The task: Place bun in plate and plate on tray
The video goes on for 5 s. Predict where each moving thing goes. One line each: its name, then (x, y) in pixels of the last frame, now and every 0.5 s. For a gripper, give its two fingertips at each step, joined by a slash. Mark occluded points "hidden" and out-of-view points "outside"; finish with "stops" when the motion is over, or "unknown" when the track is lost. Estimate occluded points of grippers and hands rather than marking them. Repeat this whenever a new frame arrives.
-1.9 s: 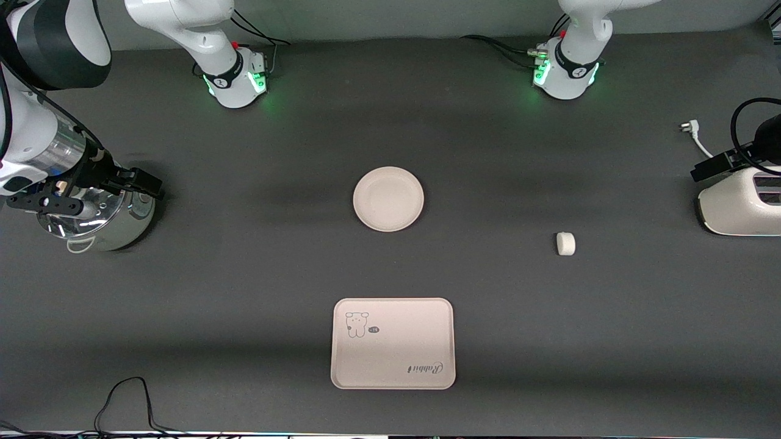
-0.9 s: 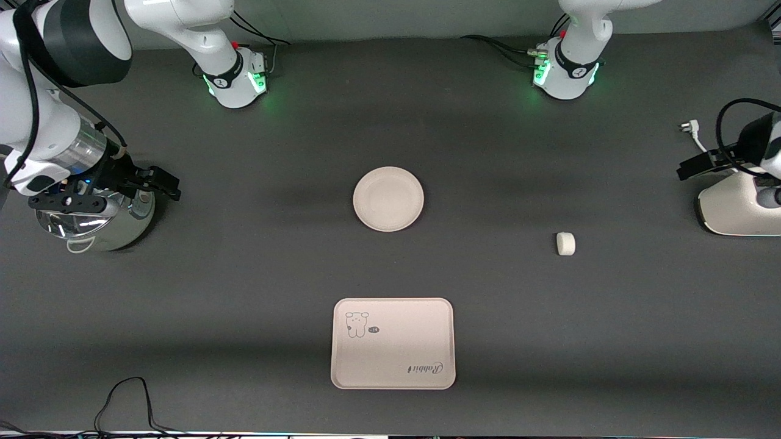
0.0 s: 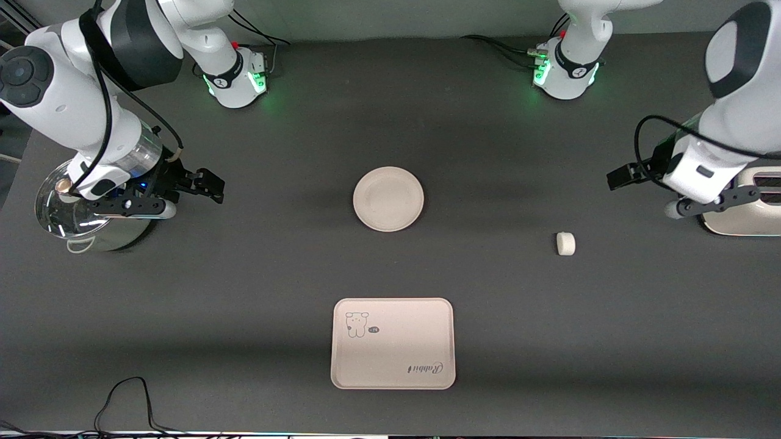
small white bun: (566, 244) (566, 244) (566, 244) (566, 244) (566, 244) (568, 242) (570, 239) (557, 235) (507, 230) (465, 234) hidden
robot's left gripper: (612, 185)/(655, 175) (586, 213)/(622, 205) (560, 239)/(592, 233) (547, 245)/(578, 244) (549, 243)/(580, 243) (557, 243)/(570, 243) (561, 244)/(573, 244) (557, 227)/(566, 226) (502, 219)/(513, 217) (440, 227)/(451, 224) (390, 193)/(402, 191)
robot's right gripper: (179, 199)/(220, 199) (203, 199)/(243, 201) (231, 195)/(270, 197) (231, 198)/(270, 200) (203, 206)/(242, 208) (196, 202)/(234, 205) (188, 200)/(226, 203) (194, 198)/(232, 200) (196, 198)/(234, 200) (205, 195)/(243, 197) (207, 195)/(244, 197)

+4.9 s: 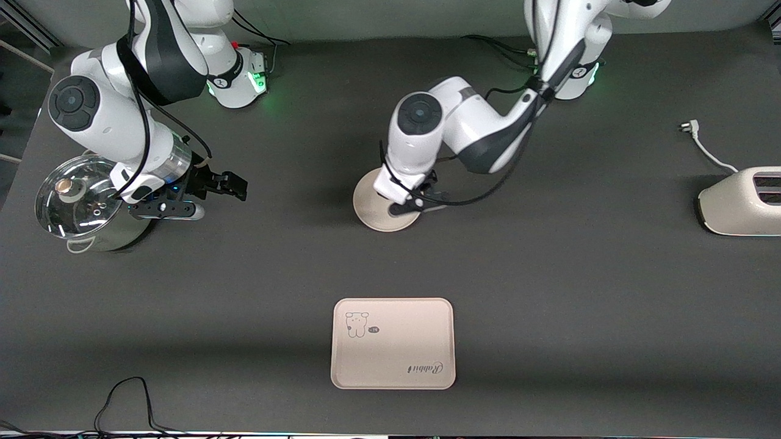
small white bun: hidden hidden hidden hidden hidden hidden (387, 195) (388, 198) (389, 203) (390, 210) (389, 264)
round beige plate: (388, 199) (388, 199) (388, 199) (388, 199) (388, 199) (388, 199) (388, 199) (389, 202) (391, 207) (392, 215) (390, 269)
robot's left gripper: (397, 199)/(408, 196) (380, 190)/(392, 187) (379, 195)/(390, 193) (370, 195)/(399, 190) (391, 228)/(424, 218) (491, 268)/(528, 256) (608, 257)/(649, 246) (651, 220)/(693, 207) (664, 197)/(707, 181) (668, 196)/(712, 182) (685, 184)/(733, 170)
robot's right gripper: (207, 195)/(244, 197) (213, 196)/(249, 197) (227, 199)/(262, 199) (236, 200)/(271, 199) (266, 196)/(299, 192) (317, 193)/(348, 189) (339, 194)/(367, 189) (338, 201)/(364, 196) (351, 204)/(355, 204) (355, 214)/(356, 214) (335, 269)/(336, 269)

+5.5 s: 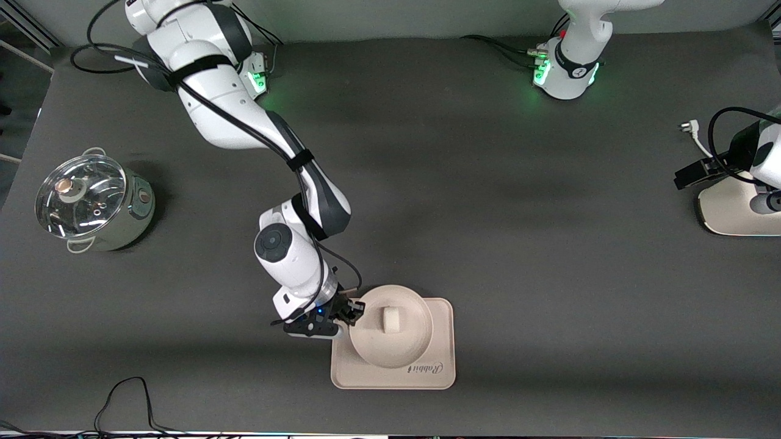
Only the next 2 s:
small white bun: (390, 320) (389, 327) (387, 334) stops
round beige plate: (390, 326) (388, 333) (386, 340) stops
robot's right gripper: (351, 322)/(352, 322) (347, 336)/(352, 337) (316, 321)/(346, 322) (200, 246)/(237, 246) (111, 182)/(153, 184)

